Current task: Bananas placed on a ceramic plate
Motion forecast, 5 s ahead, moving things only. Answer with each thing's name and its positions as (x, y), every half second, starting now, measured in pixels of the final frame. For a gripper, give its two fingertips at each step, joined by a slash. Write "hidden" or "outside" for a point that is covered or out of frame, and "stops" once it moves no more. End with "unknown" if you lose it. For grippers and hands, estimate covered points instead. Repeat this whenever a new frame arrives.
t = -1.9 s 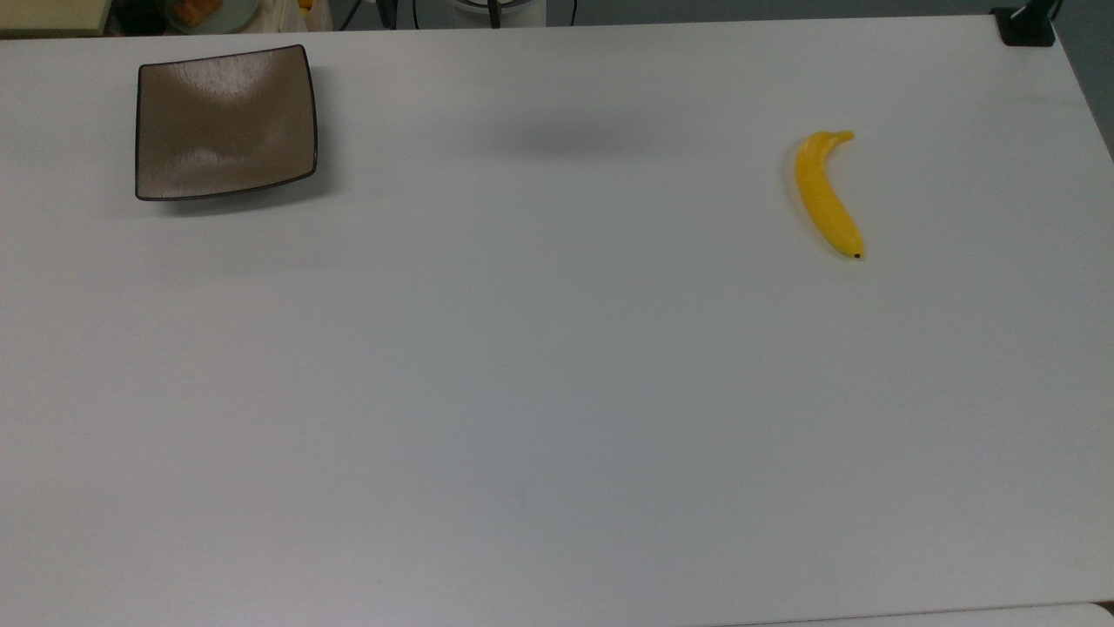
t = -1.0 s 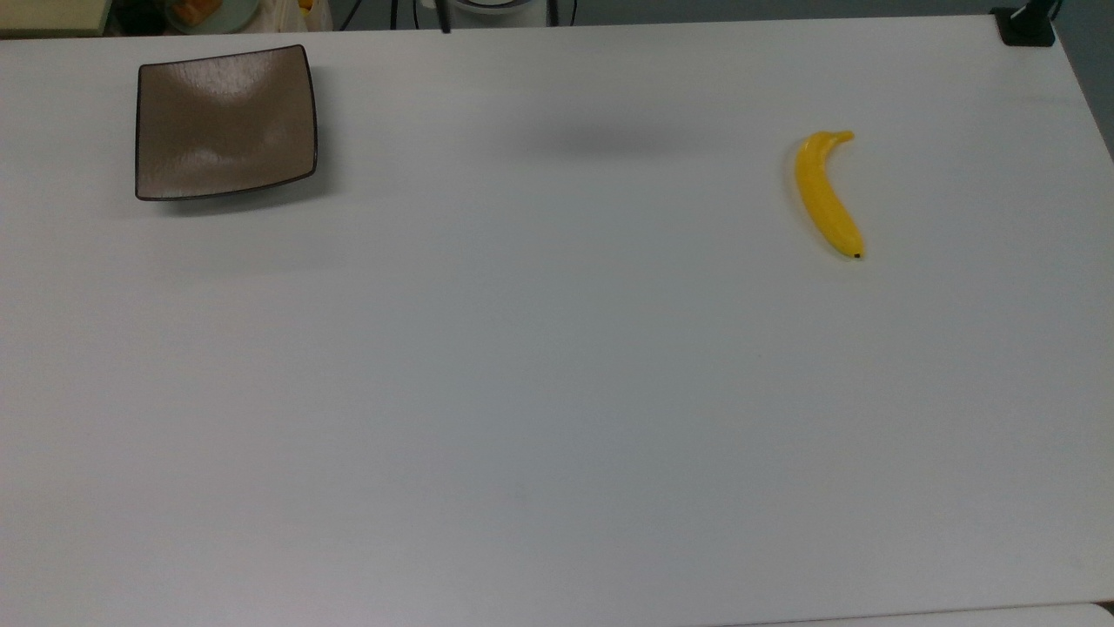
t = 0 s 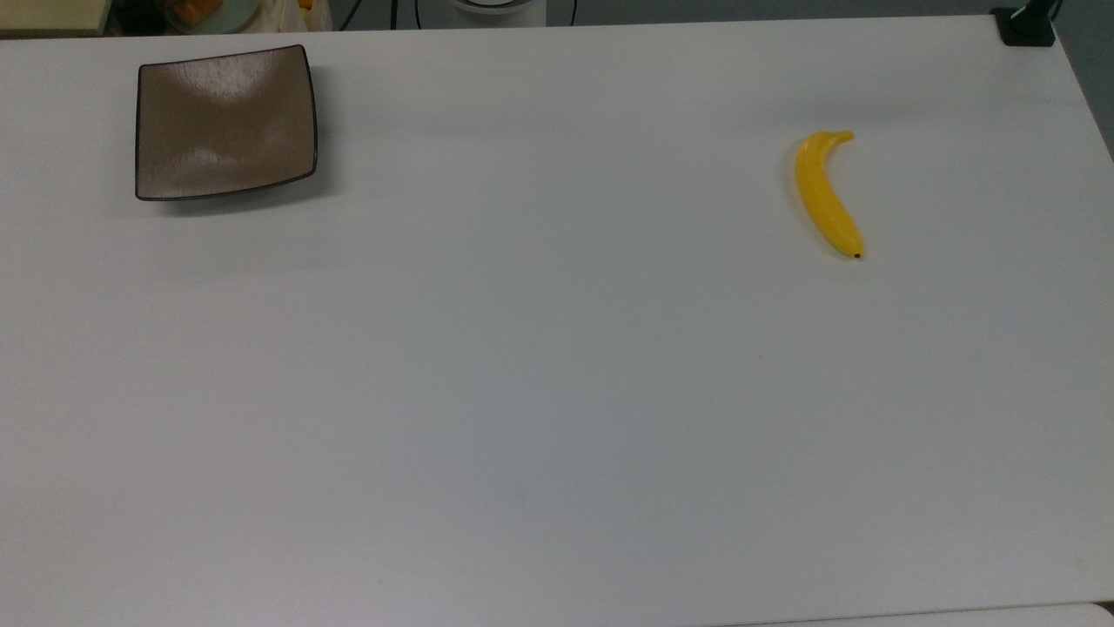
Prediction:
yellow banana: (820, 193) (820, 193) (820, 193) (820, 193) (820, 193) (820, 193) (820, 193) (820, 193) (824, 192) (832, 185) (795, 132)
black two-finger robot gripper: outside (823, 61)/(916, 49) (816, 114)/(901, 103) (804, 155)/(883, 143) (793, 170)/(869, 160) (783, 183)/(856, 171) (783, 191)/(846, 180) (791, 193)/(834, 184) (797, 193)/(830, 185) (803, 184)/(836, 174) (763, 125)/(799, 115)

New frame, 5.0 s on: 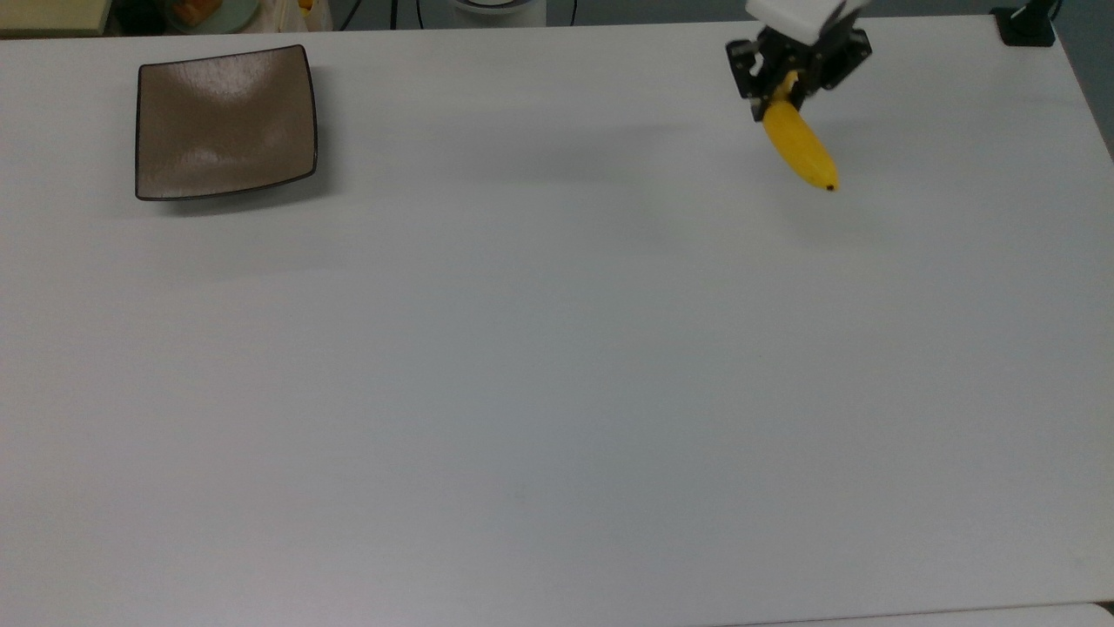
yellow banana: (792, 127) (679, 55) (534, 48) (384, 46) (272, 45) (221, 59) (212, 90) (220, 117) (210, 115) (225, 122) (230, 127)
black two-finger robot gripper: (759, 120)/(796, 110) (644, 50)/(685, 39) (504, 41)/(547, 35) (360, 34)/(402, 36) (252, 35)/(291, 45) (203, 50)/(236, 64) (198, 83)/(226, 98) (206, 108)/(233, 125) (190, 102)/(238, 126) (192, 70)/(254, 84) outside

